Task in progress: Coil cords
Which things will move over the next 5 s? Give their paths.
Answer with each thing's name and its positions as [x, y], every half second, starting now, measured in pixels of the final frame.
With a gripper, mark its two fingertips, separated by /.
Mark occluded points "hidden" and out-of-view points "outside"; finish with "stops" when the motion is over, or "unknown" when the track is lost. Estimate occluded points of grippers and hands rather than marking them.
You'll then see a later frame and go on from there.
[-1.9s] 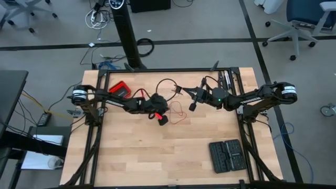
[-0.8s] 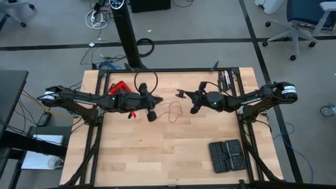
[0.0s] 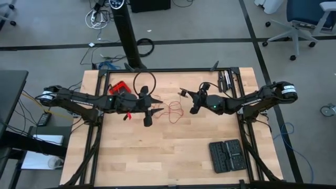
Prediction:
black wire spool: [183, 93] [179, 100] [176, 104] [176, 103] [176, 101] [176, 92] [176, 79] [176, 77] stops
robot's left gripper: [162, 102]/[163, 108] [167, 99]/[167, 105] [172, 98]/[172, 103] [173, 99]/[173, 101] [173, 100]/[173, 100] [172, 87]/[172, 87] [172, 78]/[172, 78] [172, 75]/[172, 75] stops
robot's right gripper: [188, 92]/[188, 92] [183, 101]/[183, 101] [181, 101]/[181, 101] [180, 102]/[180, 102] [180, 102]/[180, 100] [185, 98]/[186, 93] [175, 100]/[176, 96] [170, 95]/[171, 92] [171, 90]/[172, 87] [169, 95]/[169, 92] [163, 98]/[163, 95]

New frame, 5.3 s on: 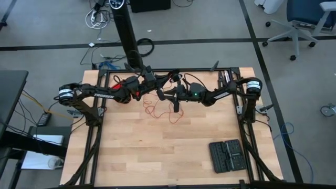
black wire spool: [175, 76] [175, 77] [172, 81] [168, 85] [164, 86] [164, 86] [167, 84] [171, 82] [168, 84] stops
robot's left gripper: [171, 75]/[171, 75] [171, 76]/[171, 76] [168, 80]/[168, 80] [165, 85]/[165, 85] [159, 87]/[159, 87] [159, 85]/[159, 85] [162, 84]/[162, 84] [168, 82]/[168, 82] [165, 86]/[165, 86] [161, 81]/[161, 81] [163, 81]/[163, 81]
robot's right gripper: [162, 96]/[162, 93] [162, 94]/[162, 94] [175, 88]/[175, 88] [187, 80]/[187, 80] [187, 79]/[187, 79] [178, 84]/[178, 84] [166, 90]/[166, 90] [165, 94]/[165, 94] [172, 91]/[173, 91] [179, 86]/[181, 83] [175, 93]/[176, 90]

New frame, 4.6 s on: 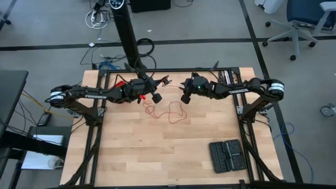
robot's right gripper: [179, 88]/[181, 84] [174, 93]/[175, 90] [171, 92]/[172, 89] [171, 88]/[171, 88] [177, 77]/[177, 77] [175, 77]/[175, 77] [171, 81]/[171, 81] [169, 85]/[169, 85] [166, 88]/[166, 88] [166, 91]/[166, 91] [170, 84]/[171, 84]

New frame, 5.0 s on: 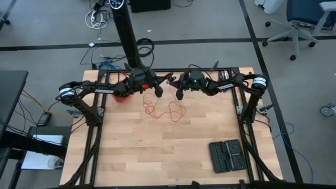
black wire spool: [170, 78] [167, 77] [166, 83] [169, 83] [169, 83] [170, 82] [170, 82] [169, 82] [167, 84] [165, 79] [169, 74]
robot's right gripper: [170, 84]/[171, 84] [172, 81]/[172, 81] [177, 77]/[178, 76] [174, 85]/[175, 82] [171, 89]/[171, 86] [171, 88]/[171, 85] [171, 87]/[171, 87] [172, 88]/[172, 87] [174, 84]/[174, 84] [170, 82]/[170, 82] [163, 91]/[163, 90]

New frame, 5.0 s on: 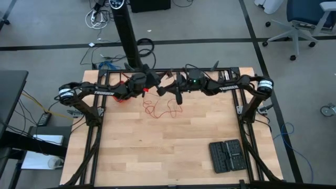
black wire spool: [169, 74] [171, 71] [169, 71] [165, 73] [164, 74] [165, 76] [166, 78] [166, 80] [171, 82] stops
robot's left gripper: [166, 74]/[166, 74] [168, 72]/[168, 72] [166, 71]/[166, 71] [160, 73]/[160, 73] [160, 75]/[160, 75] [161, 75]/[161, 75] [163, 78]/[163, 78] [163, 80]/[163, 80] [167, 81]/[167, 81] stops
robot's right gripper: [163, 91]/[163, 90] [163, 95]/[163, 93] [166, 97]/[166, 96] [168, 100]/[169, 97] [172, 95]/[173, 90] [183, 102]/[184, 97] [185, 98]/[186, 93] [183, 98]/[183, 93] [184, 93]/[186, 89] [191, 92]/[192, 88] [188, 101]/[188, 97]

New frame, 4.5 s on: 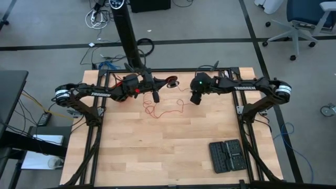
black wire spool: [172, 82] [172, 83] [172, 83] [172, 84] [173, 85] [173, 85] [173, 85] [173, 87] [167, 88] [165, 89] [165, 89]
robot's left gripper: [169, 81]/[169, 81] [169, 83]/[169, 83] [168, 81]/[168, 81] [169, 84]/[169, 84] [169, 85]/[169, 85] [169, 84]/[169, 84] [170, 84]/[170, 84] [170, 86]/[170, 86] [164, 87]/[164, 87] [162, 89]/[162, 89] [161, 89]/[161, 89]
robot's right gripper: [191, 92]/[192, 88] [188, 101]/[188, 97] [181, 96]/[182, 93] [183, 96]/[184, 92] [183, 97]/[184, 93] [185, 96]/[186, 92] [187, 99]/[188, 94] [188, 96]/[188, 96] [195, 86]/[195, 86] [192, 80]/[192, 80] [193, 78]/[193, 78]

